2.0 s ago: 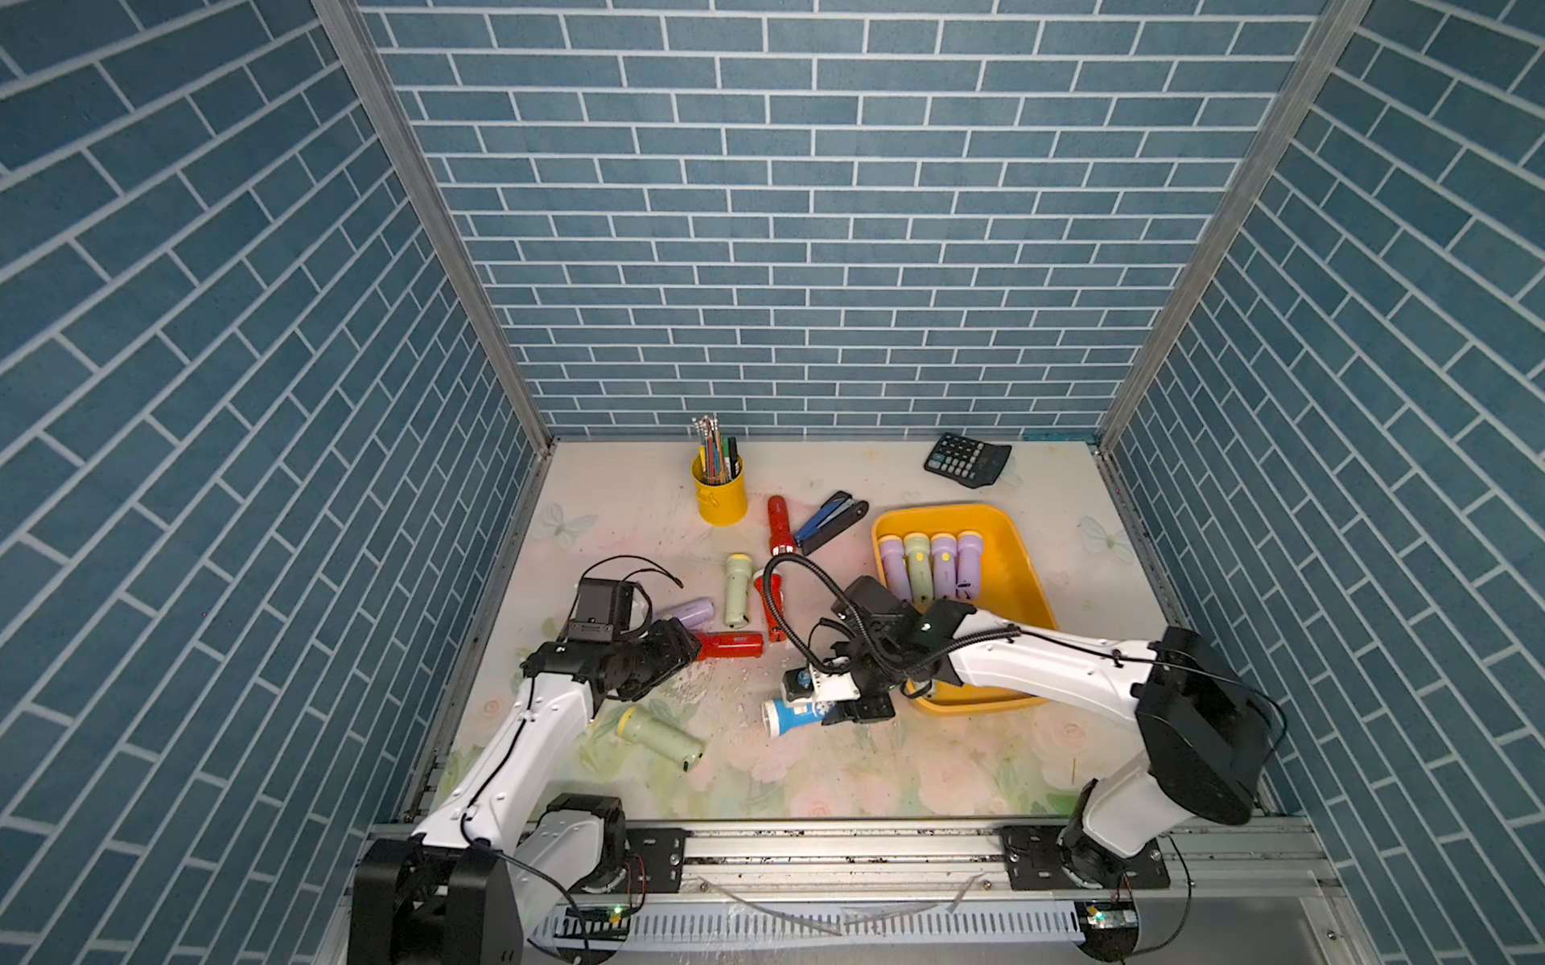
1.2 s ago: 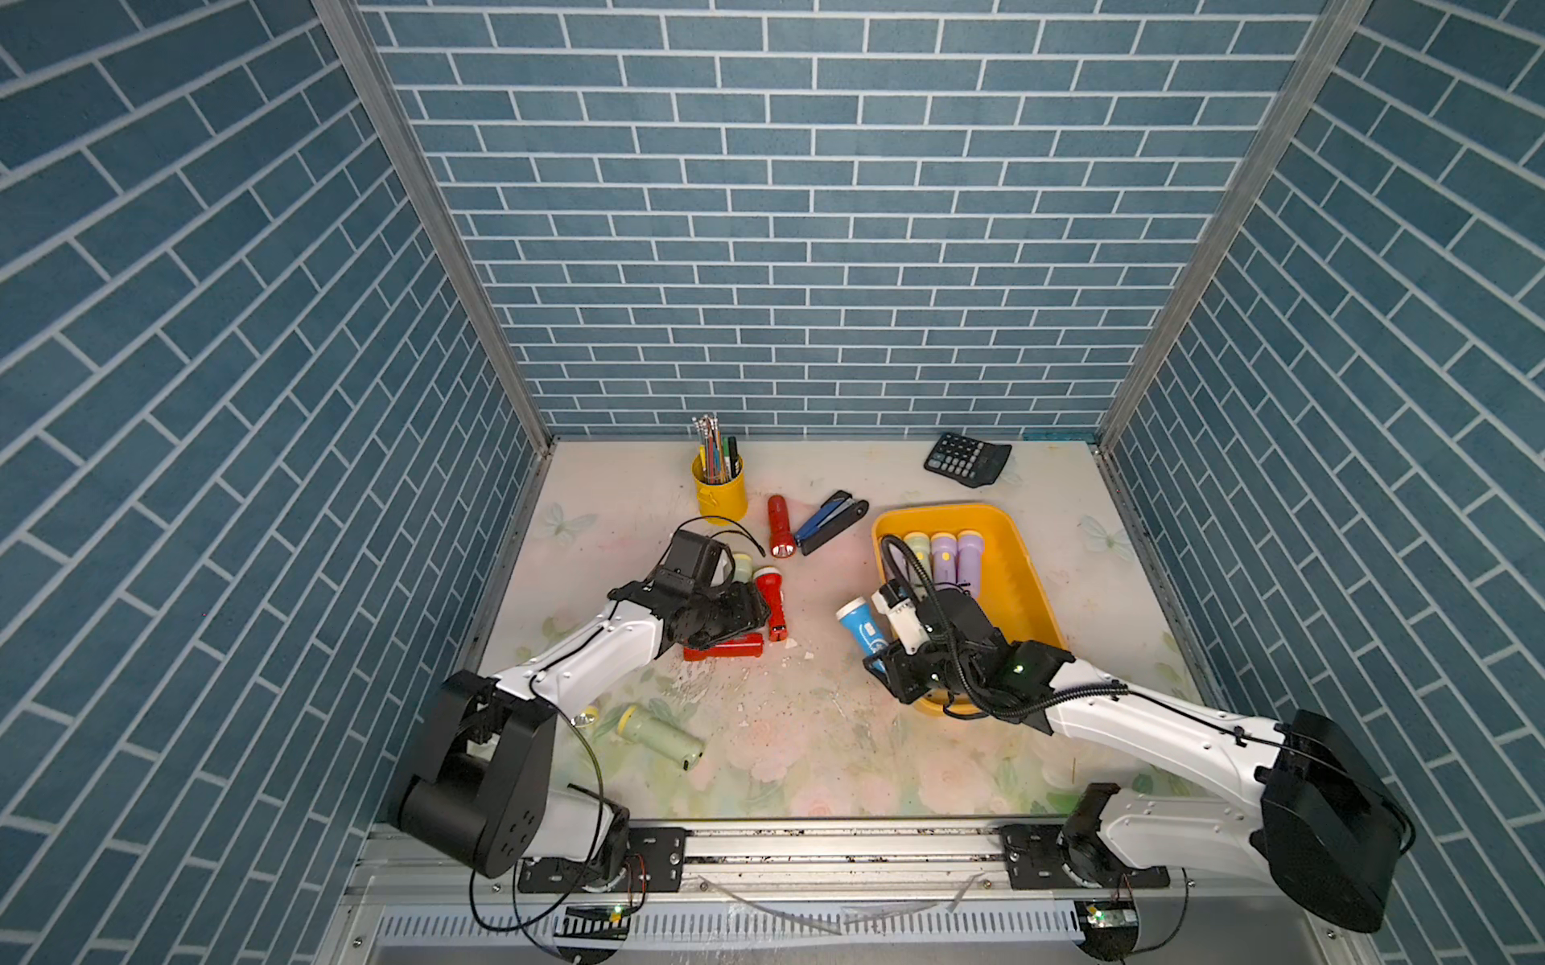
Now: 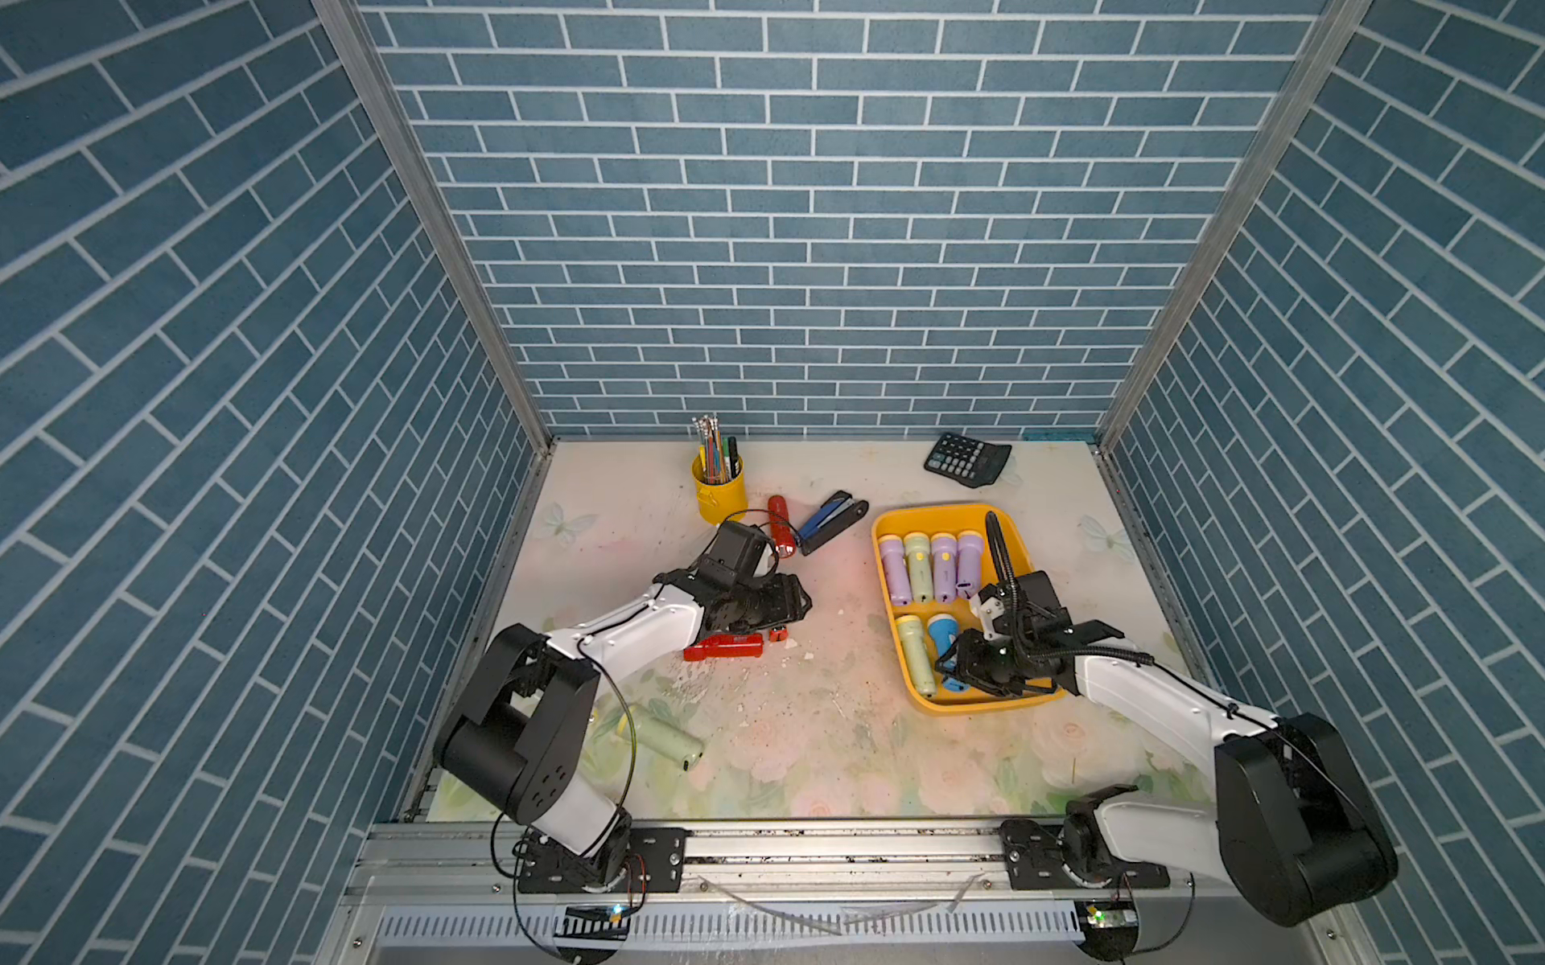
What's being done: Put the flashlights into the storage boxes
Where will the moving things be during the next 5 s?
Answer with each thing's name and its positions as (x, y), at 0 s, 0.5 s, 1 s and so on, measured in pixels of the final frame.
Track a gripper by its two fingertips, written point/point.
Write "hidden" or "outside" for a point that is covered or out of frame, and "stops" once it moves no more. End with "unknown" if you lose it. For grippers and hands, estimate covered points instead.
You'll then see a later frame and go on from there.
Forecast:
robot's left gripper: (777, 613)/(811, 604) (777, 613)/(810, 604) (776, 613)/(809, 605) (767, 609)/(801, 601) (716, 621)/(753, 611) (682, 632)/(717, 615) (675, 634)/(709, 614) (661, 632)/(693, 610) (655, 641)/(687, 617) stops
robot's right gripper: (938, 667)/(955, 675) (931, 653)/(953, 663) (929, 648)/(958, 660) (928, 626)/(961, 630) (857, 649)/(885, 631) (783, 706)/(793, 668) (754, 736)/(751, 693) (720, 755)/(713, 709) (689, 770)/(689, 719) (687, 771)/(688, 722) (666, 781)/(668, 732)

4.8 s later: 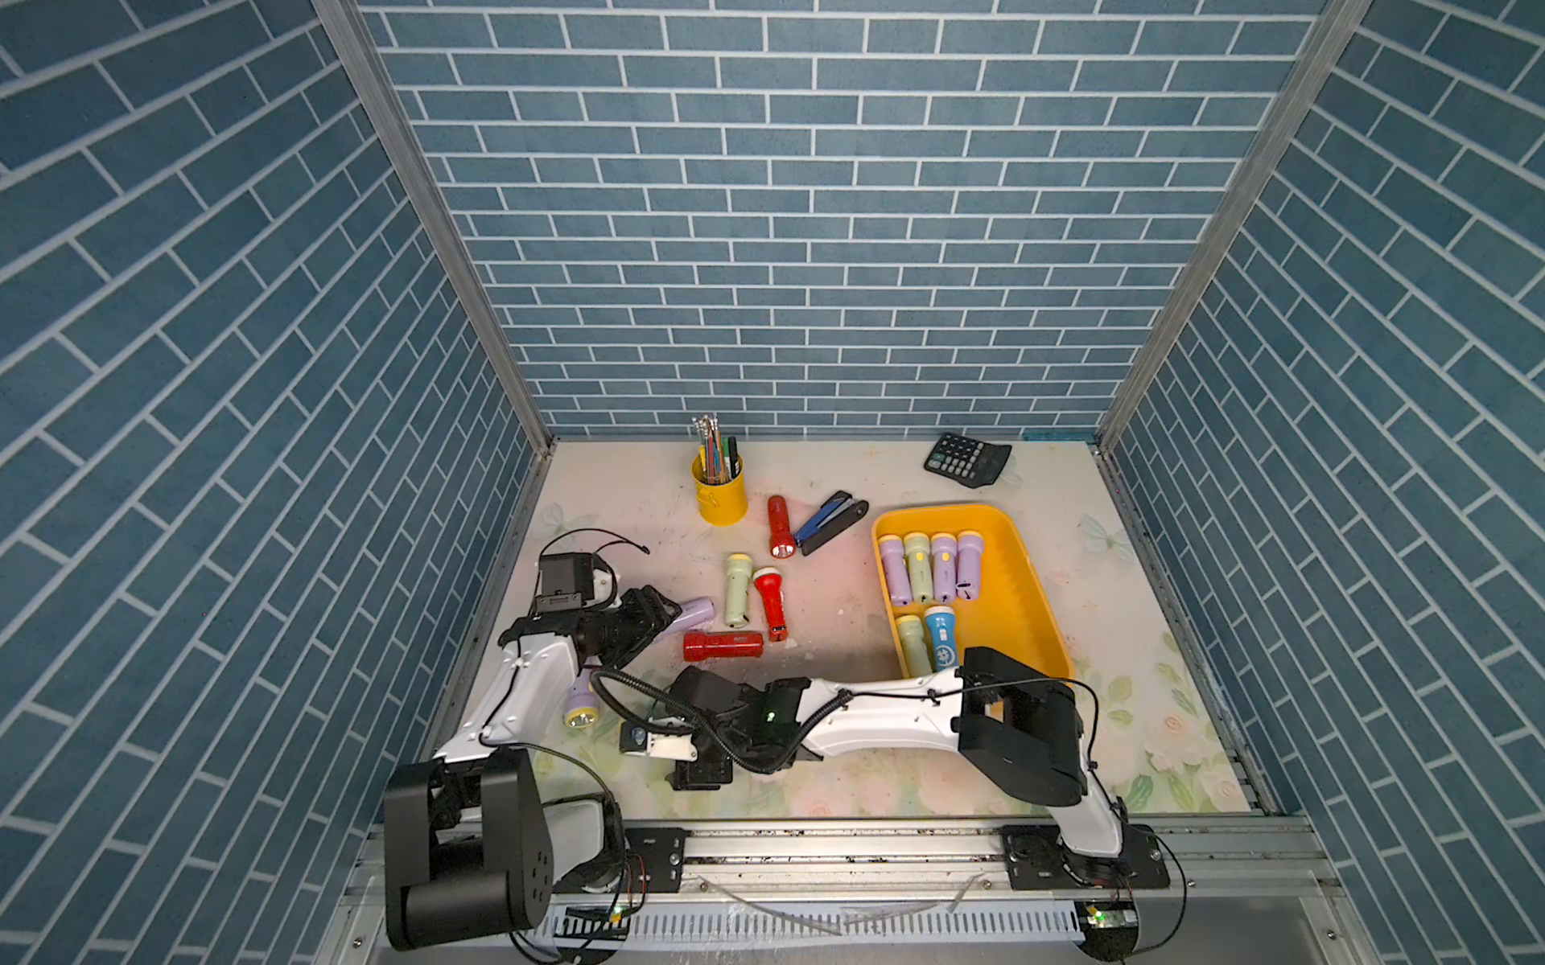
pale green flashlight: hidden hidden hidden (669, 741) (727, 695) (799, 638) (880, 586) (946, 590) (969, 609) (975, 620) (968, 630)
robot's left gripper: (652, 635)/(680, 609) (644, 632)/(671, 606) (643, 632)/(670, 605) (642, 624)/(668, 599) (664, 605)/(691, 584) (712, 575)/(742, 561) (774, 584)/(806, 579) (833, 587)/(864, 594) (852, 595)/(882, 604) stops
robot's right gripper: (668, 780)/(669, 730) (663, 769)/(666, 727) (669, 757)/(671, 731) (685, 752)/(686, 725) (721, 717)/(725, 691) (793, 656)/(805, 634) (874, 603)/(891, 590) (952, 591)/(970, 593) (962, 627)/(980, 633) (967, 630)/(986, 636) (957, 640)/(975, 646)

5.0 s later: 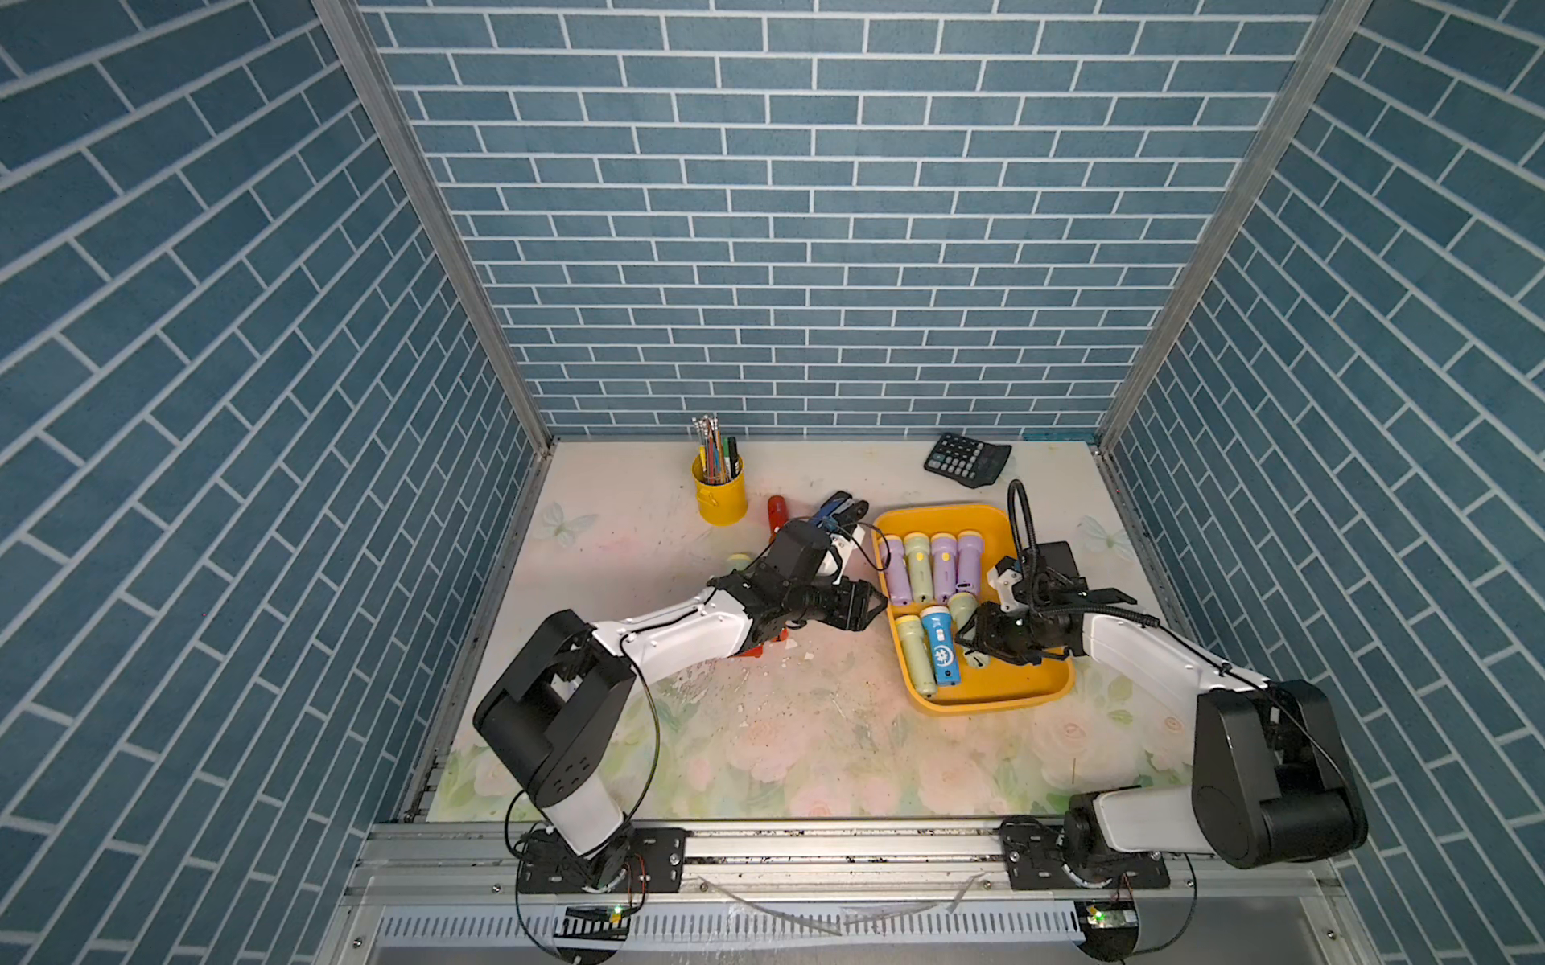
robot's left gripper: (857, 593)/(886, 603) (857, 593)/(886, 602) (857, 593)/(886, 602) (857, 593)/(886, 602) (856, 594)/(885, 603) (854, 593)/(884, 603) (840, 591)/(872, 600) (782, 586)/(816, 589) (722, 614)/(756, 610) (752, 612)/(785, 612) (761, 622)/(794, 624)
robot's right gripper: (957, 640)/(975, 646) (955, 640)/(973, 646) (957, 647)/(984, 655) (963, 650)/(980, 655) (961, 653)/(979, 659) (962, 649)/(988, 656) (957, 628)/(984, 631) (903, 596)/(929, 589) (863, 584)/(888, 572) (873, 577)/(901, 565) (881, 586)/(909, 573)

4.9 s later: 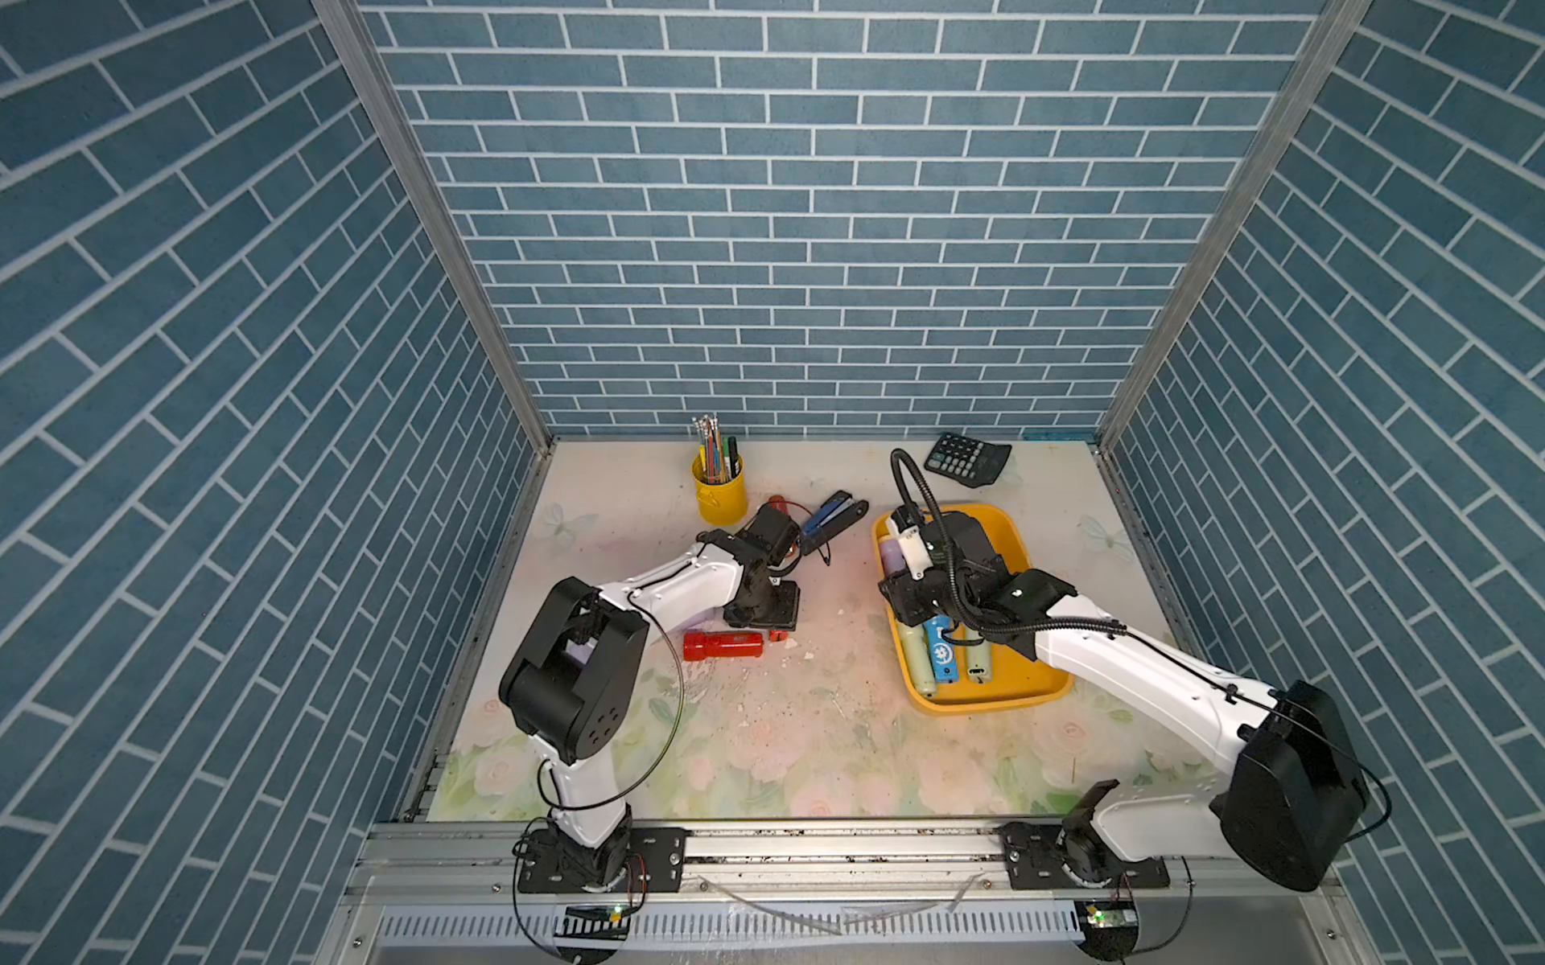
red flashlight with white rim: (770, 601) hidden (782, 591) (811, 581) (807, 569) (791, 563) (782, 567) (783, 567) (786, 566) (790, 565) (807, 563)
robot's left gripper: (760, 620)/(793, 622) (763, 629)/(790, 631) (771, 619)/(789, 620) (806, 609)/(821, 610) (815, 586)/(828, 590) (790, 586)/(805, 590) (776, 592)/(792, 596) (775, 591)/(791, 595) (778, 590)/(794, 595) stops
robot's right gripper: (880, 586)/(908, 574) (886, 584)/(914, 571) (891, 587)/(920, 575) (887, 582)/(915, 572) (878, 571)/(903, 560) (873, 577)/(898, 574) (841, 586)/(868, 590) (799, 573)/(827, 578) (778, 564)/(804, 568) stops

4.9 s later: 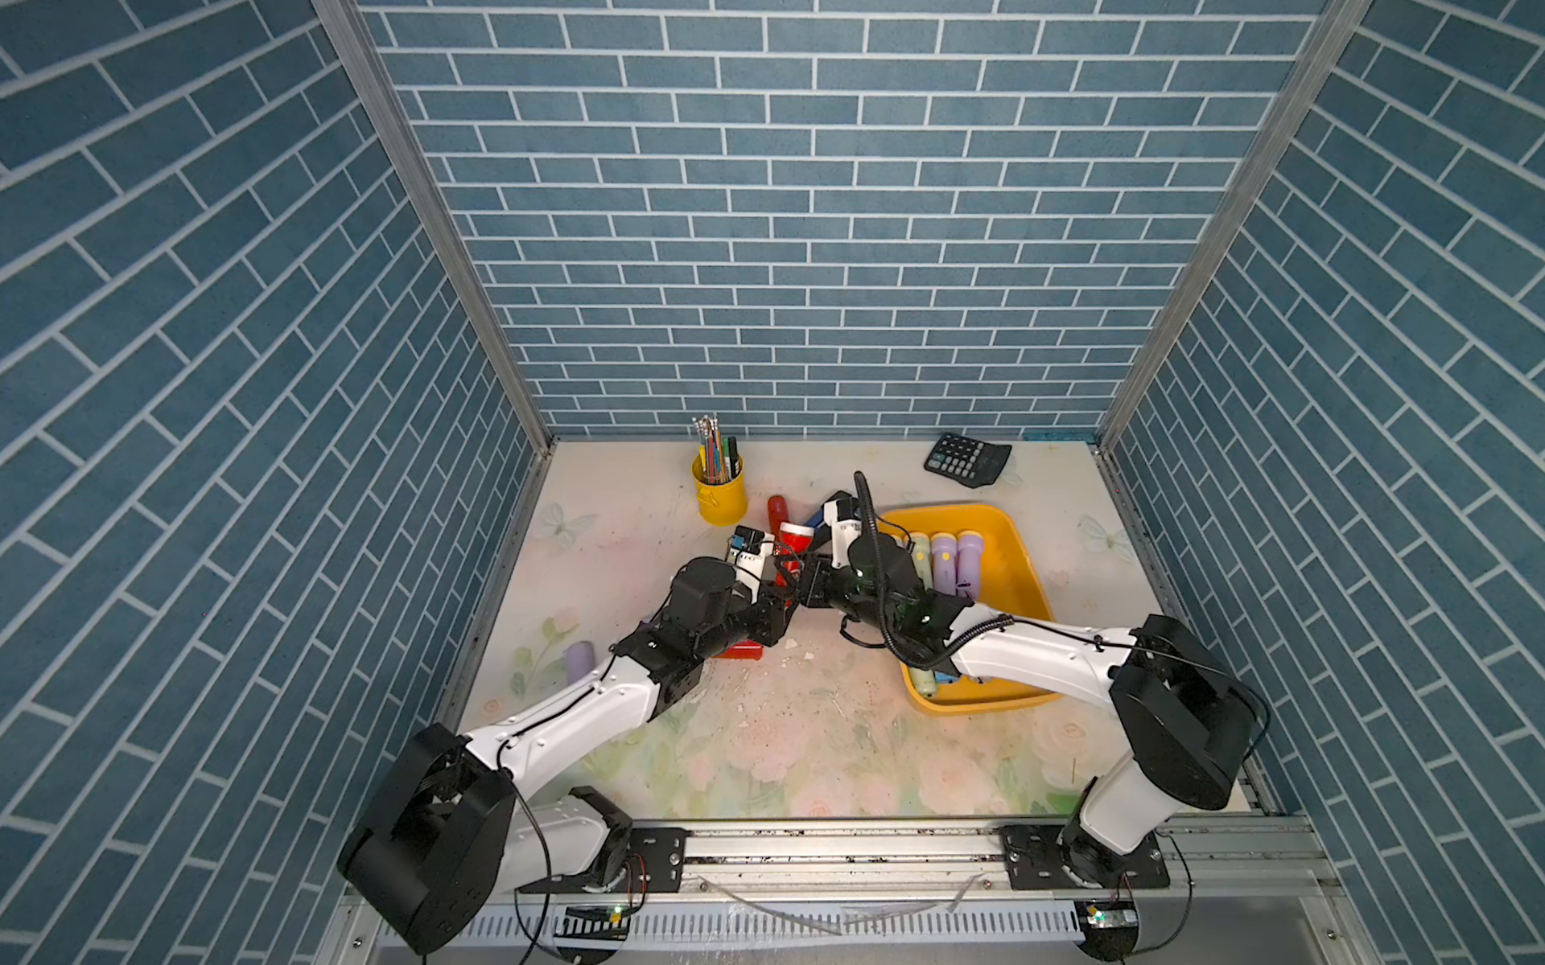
red flashlight with white rim: (792, 565) (869, 557) (968, 601) (985, 607) (1001, 614) (1004, 628) (994, 633) stops
robot's left gripper: (780, 586)/(802, 594) (781, 582)/(830, 601) (812, 576)/(860, 599) (815, 580)/(864, 603) (814, 583)/(863, 606) (814, 582)/(863, 606) (814, 582)/(863, 606) (813, 582)/(862, 605) (800, 580)/(852, 600) (749, 577)/(808, 587) (673, 612)/(729, 597)
robot's right gripper: (778, 560)/(793, 561) (857, 555)/(873, 557) (956, 600)/(974, 601) (982, 611)/(1001, 613) (992, 613)/(1012, 615) (992, 629)/(1012, 632) (979, 631)/(998, 635) (973, 633)/(1002, 639) (980, 628)/(1010, 634) (956, 611)/(982, 610) (837, 590)/(857, 582)

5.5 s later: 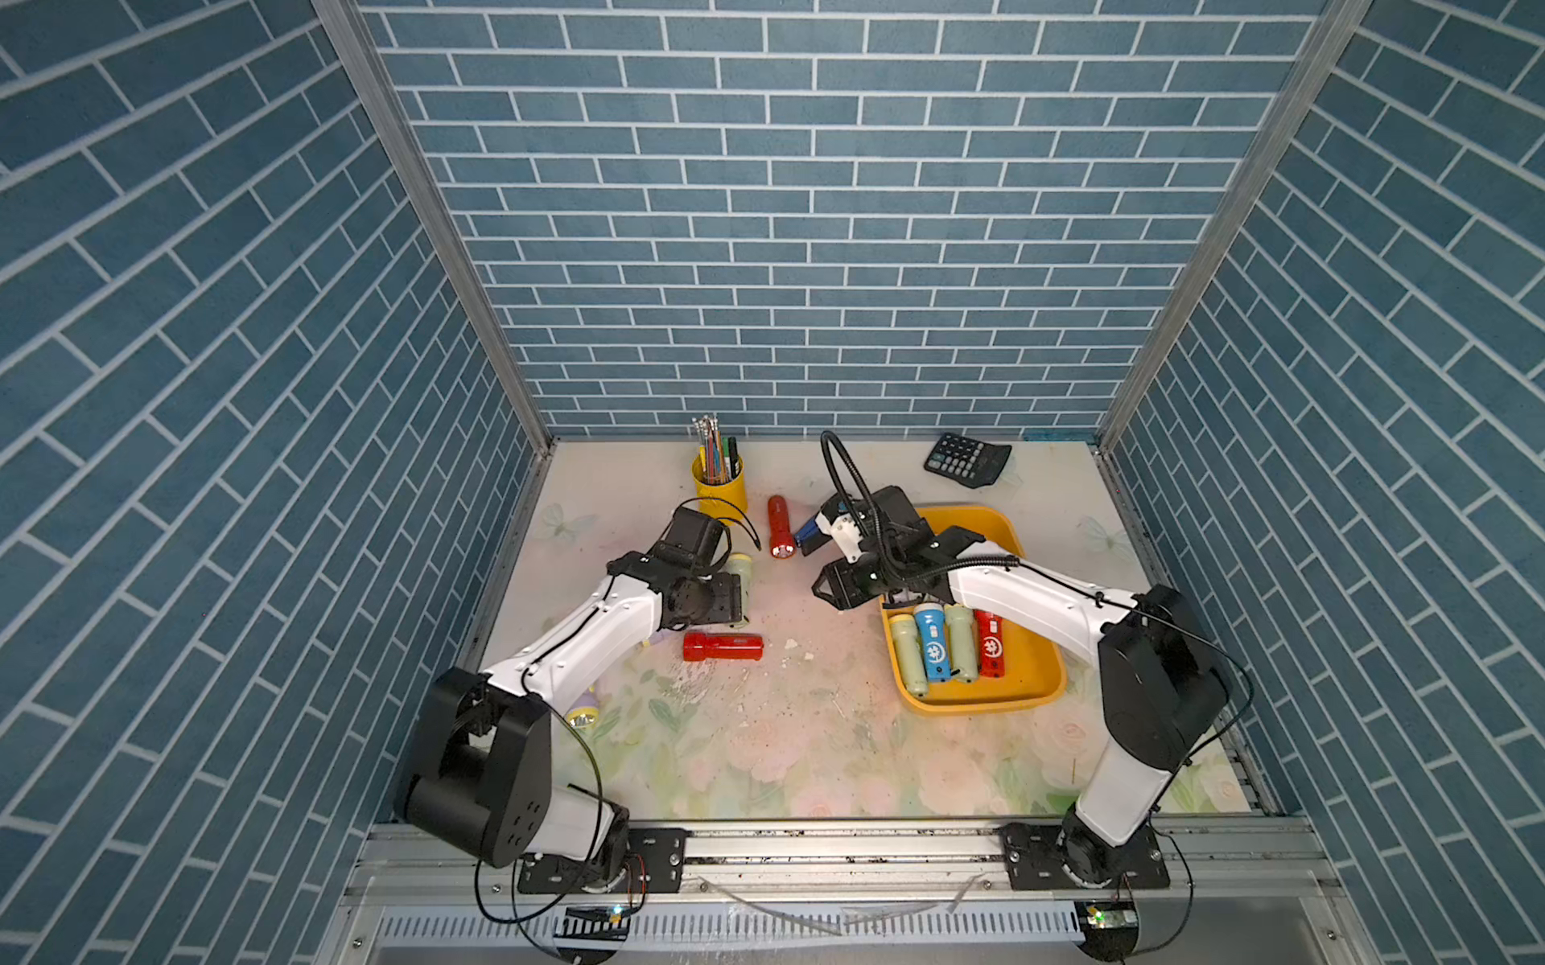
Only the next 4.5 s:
pale green flashlight: (736, 589) hidden (737, 589) (742, 587) (788, 562) (806, 555) (808, 562) (804, 567) (829, 567) (948, 560)
robot's left gripper: (690, 606)/(735, 603) (713, 613)/(750, 614) (727, 607)/(753, 608) (737, 606)/(757, 607) (784, 584)/(801, 587) (801, 576)/(817, 581) (800, 585)/(817, 591) (795, 588)/(812, 594) (783, 586)/(829, 606) (779, 576)/(829, 596)
robot's right gripper: (813, 591)/(833, 582) (827, 602)/(848, 593) (835, 601)/(857, 593) (858, 583)/(883, 578) (838, 561)/(863, 559) (814, 563)/(838, 565) (801, 554)/(817, 559) (792, 559)/(805, 564) (814, 561)/(827, 566) (935, 552)/(953, 556)

